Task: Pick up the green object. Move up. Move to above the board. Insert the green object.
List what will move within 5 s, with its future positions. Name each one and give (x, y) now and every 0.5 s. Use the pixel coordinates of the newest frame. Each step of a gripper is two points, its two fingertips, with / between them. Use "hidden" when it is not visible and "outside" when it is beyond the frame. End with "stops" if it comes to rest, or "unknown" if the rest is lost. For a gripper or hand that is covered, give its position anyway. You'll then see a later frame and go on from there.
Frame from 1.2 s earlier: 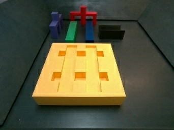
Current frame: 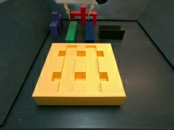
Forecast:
green rectangular bar: (71, 33) (72, 33) (72, 33) (72, 33) (70, 33) (70, 33) (71, 28) (71, 19) hidden hidden hidden
white two-finger robot gripper: (70, 20)/(88, 20) (69, 24)/(84, 24) (68, 28)/(80, 28) (68, 33)/(77, 33) (66, 33)/(75, 33) (66, 34)/(75, 34) (66, 29)/(76, 29) (66, 20)/(76, 20) outside outside outside

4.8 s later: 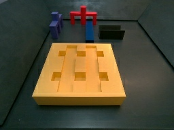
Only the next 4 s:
green rectangular bar: hidden hidden (60, 9) (59, 24) (63, 37) (66, 51) (68, 60) (68, 63) (68, 66)
white two-finger robot gripper: outside outside outside (54, 21)/(72, 22) (56, 35)/(74, 35) (59, 49)/(75, 49) (61, 59)/(76, 59) (61, 62)/(76, 62) (61, 65)/(76, 65)

